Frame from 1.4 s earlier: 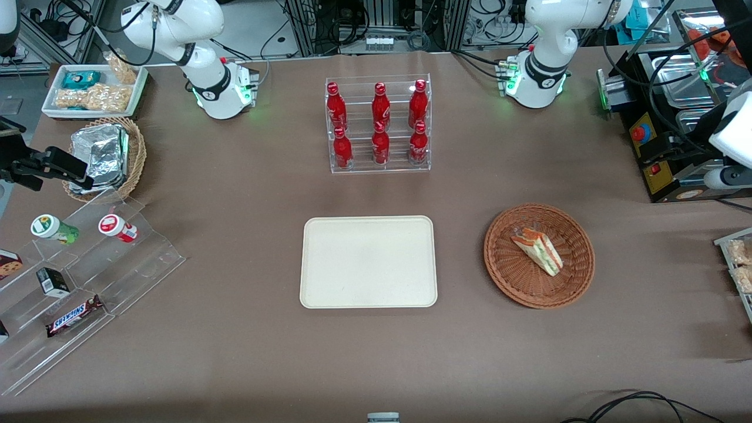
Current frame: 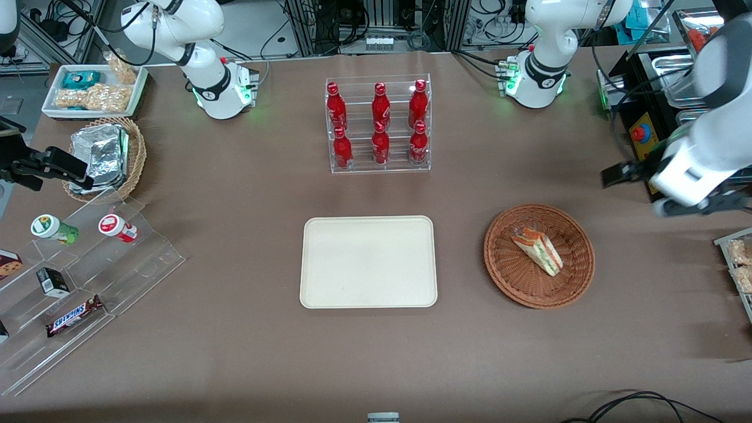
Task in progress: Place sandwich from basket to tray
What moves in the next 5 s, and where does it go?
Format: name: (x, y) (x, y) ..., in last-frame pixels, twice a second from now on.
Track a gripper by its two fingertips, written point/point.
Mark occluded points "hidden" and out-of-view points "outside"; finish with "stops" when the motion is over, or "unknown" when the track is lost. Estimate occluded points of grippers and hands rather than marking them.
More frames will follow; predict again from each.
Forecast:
wrapped triangular sandwich: (538, 250) (538, 250) (538, 250) (538, 250) (538, 248) (488, 258) (412, 266) (372, 265) stops
gripper: (606, 183)/(650, 177) (548, 229)/(580, 216) (538, 254)/(555, 226) (531, 258)/(541, 233) (539, 243)/(542, 237) (488, 246)/(492, 243) (407, 255)/(412, 253) (371, 249)/(376, 249) (368, 255)/(378, 254) (381, 252)/(416, 243) (471, 240)/(507, 223)

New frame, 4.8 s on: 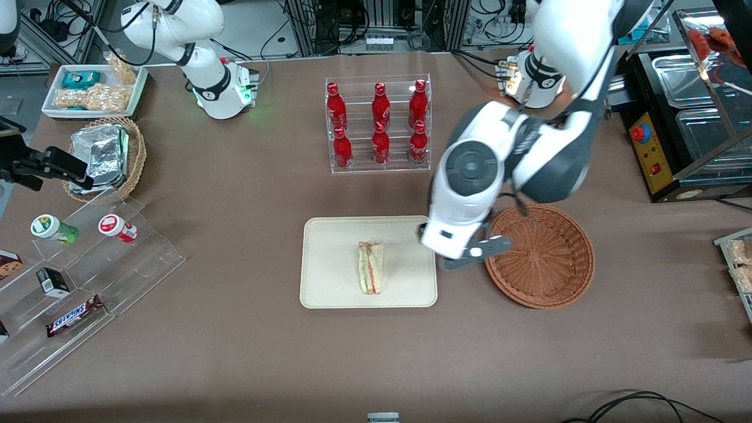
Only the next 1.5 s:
gripper: (433, 240)/(470, 226) (526, 230)/(563, 213) (570, 195)/(612, 185) (616, 180)/(662, 178)

